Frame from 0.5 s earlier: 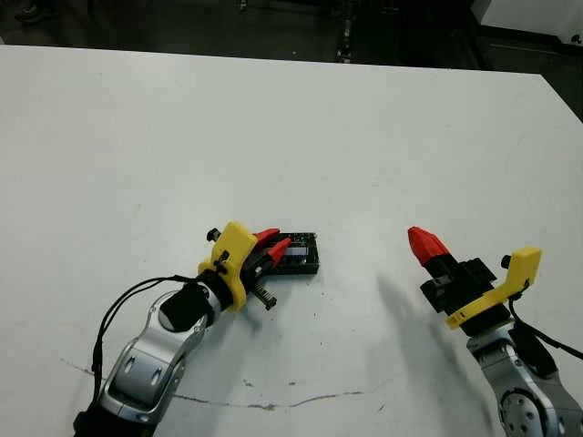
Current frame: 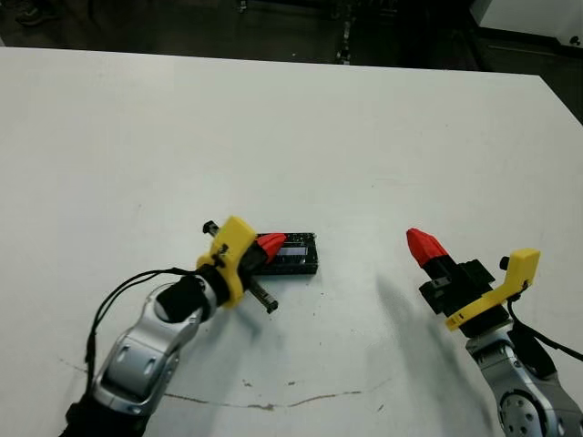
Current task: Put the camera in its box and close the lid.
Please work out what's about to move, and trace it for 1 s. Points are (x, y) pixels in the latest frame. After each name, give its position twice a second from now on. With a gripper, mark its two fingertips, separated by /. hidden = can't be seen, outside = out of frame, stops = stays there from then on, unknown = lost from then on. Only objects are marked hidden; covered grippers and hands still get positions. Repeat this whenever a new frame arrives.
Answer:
left gripper: (284, 234)/(286, 237) (210, 156)/(214, 158) (136, 148)/(142, 150)
right gripper: (407, 231)/(413, 229) (413, 222)/(418, 219) (436, 187)/(442, 185)

